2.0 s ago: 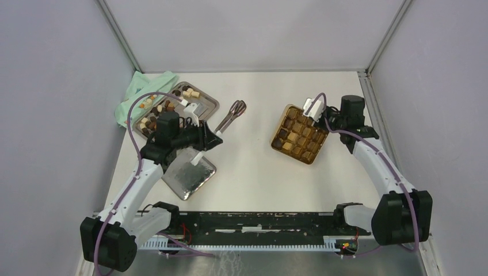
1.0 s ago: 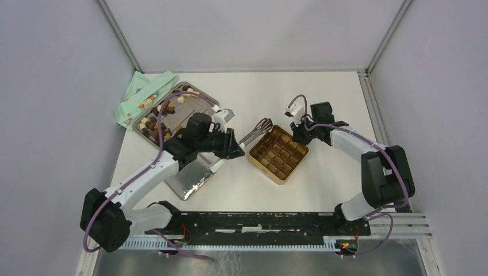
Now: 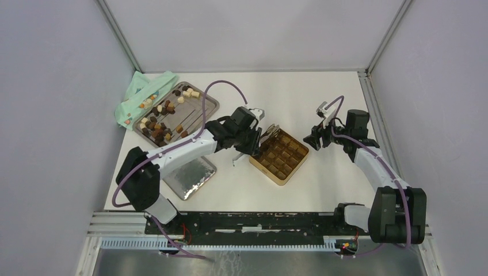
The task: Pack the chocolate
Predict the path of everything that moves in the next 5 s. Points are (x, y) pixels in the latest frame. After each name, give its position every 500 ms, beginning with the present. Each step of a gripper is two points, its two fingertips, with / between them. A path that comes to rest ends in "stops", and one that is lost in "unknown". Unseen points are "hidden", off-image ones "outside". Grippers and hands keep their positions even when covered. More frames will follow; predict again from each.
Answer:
metal tongs: (257, 144) (258, 144) (258, 141) (221, 122) (191, 123) (180, 126) (179, 126) (180, 125) (181, 126) (194, 134) (225, 154)
robot's left gripper: (253, 150)/(258, 152) (254, 150)/(260, 152) (253, 148)/(260, 151) (226, 129)/(232, 130) (190, 129)/(197, 129) (177, 138)/(184, 138) (173, 144)/(180, 144) (173, 144)/(181, 144) (176, 146)/(181, 146) (179, 142)/(184, 141) (219, 148)/(224, 149)
robot's right gripper: (304, 139)/(312, 130) (303, 140)/(311, 131) (303, 142)/(311, 132) (303, 143)/(310, 133) (303, 144)/(310, 134) (302, 145)/(309, 135) stops

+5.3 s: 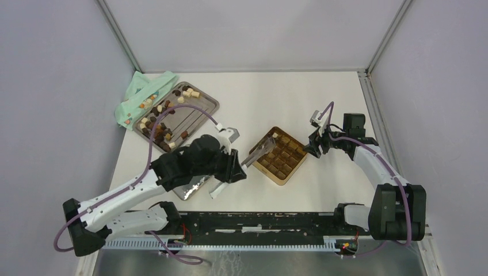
metal tongs: (244, 165) (249, 175) (249, 175) (250, 173) (249, 172) (225, 149) (185, 135) (180, 132) stops
robot's left gripper: (242, 173)/(246, 175) (245, 181)/(249, 183) (244, 180)/(249, 182) (243, 179)/(250, 183) (243, 178)/(250, 181) (225, 154)/(231, 156) (184, 144)/(191, 144) (175, 147)/(183, 146) (176, 150)/(185, 149) stops

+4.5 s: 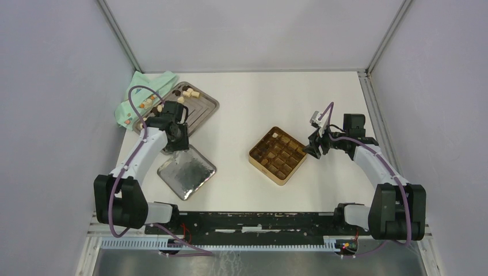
metal tongs: (178, 130) (178, 130) (178, 130) (207, 143) (243, 160) (250, 164) (253, 163) (254, 164) (253, 164) (246, 160) (213, 147)
robot's left gripper: (176, 151)/(185, 150) (177, 152)/(184, 151) (178, 151)/(184, 150) (194, 146)/(200, 145) (239, 167)/(244, 169) (247, 170)/(252, 172) (250, 169)/(255, 171) (251, 170)/(256, 172) (251, 169)/(257, 172) (245, 165)/(250, 168) (203, 148)/(208, 148)

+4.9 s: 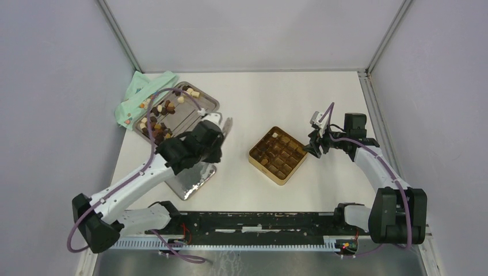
metal tongs: (216, 148) (194, 143) (172, 137) (169, 139) (169, 139) (170, 139) (171, 140) (170, 139) (183, 142) (207, 148) (231, 153)
robot's left gripper: (214, 153)/(220, 153) (176, 144)/(181, 143) (175, 151)/(180, 149) (169, 157)/(175, 155) (168, 159)/(176, 157) (169, 160)/(177, 158) (170, 161)/(177, 159) (170, 159)/(177, 157) (183, 152)/(189, 150) (219, 151)/(224, 151) (237, 161)/(242, 162)
robot's right gripper: (302, 148)/(308, 136) (302, 148)/(308, 136) (301, 148)/(307, 136) (301, 148)/(306, 135) (301, 148)/(306, 135) (301, 149)/(306, 136) (301, 149)/(306, 137) (301, 150)/(306, 137) (301, 149)/(306, 137) (301, 149)/(306, 136) (293, 145)/(298, 133)

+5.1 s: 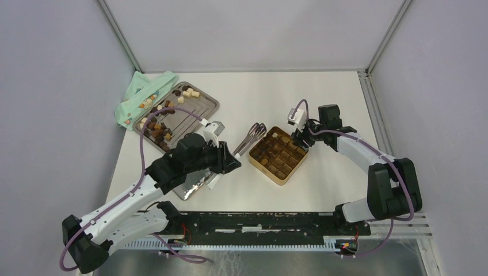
gold chocolate box: (278, 156) (280, 155) (286, 152) (288, 154) (287, 159) (286, 162) stops
metal tongs: (237, 155) (237, 157) (238, 161) (244, 163) (252, 163) (259, 164) (260, 164) (261, 165) (258, 160) (253, 152) (190, 137)
caramel chocolate piece: (265, 162) (265, 161) (274, 162) (275, 165) (274, 169) stops
robot's left gripper: (236, 162)/(240, 163) (235, 163)/(239, 164) (236, 168)/(240, 170) (246, 175)/(250, 178) (251, 169)/(256, 172) (256, 168)/(261, 171) (259, 170)/(264, 173) (258, 170)/(264, 173) (258, 169)/(265, 173) (250, 159)/(256, 162) (178, 139)/(185, 137)
robot's right gripper: (293, 143)/(299, 131) (294, 141)/(296, 137) (298, 134)/(298, 134) (303, 131)/(303, 131) (299, 140)/(299, 140) (296, 146)/(299, 141) (299, 145)/(305, 135) stops

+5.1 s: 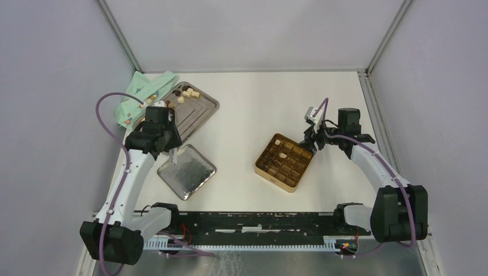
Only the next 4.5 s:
metal tongs: (172, 133) (166, 134) (165, 134) (165, 134) (165, 133) (165, 133) (165, 133) (169, 135) (189, 144) (203, 145)
robot's left gripper: (173, 143)/(179, 141) (170, 151)/(177, 148) (166, 153)/(173, 149) (166, 153)/(174, 150) (170, 151)/(176, 149) (169, 151)/(175, 149) (169, 151)/(175, 149) (171, 148)/(177, 146) (191, 149)/(196, 147) (204, 152)/(208, 152)

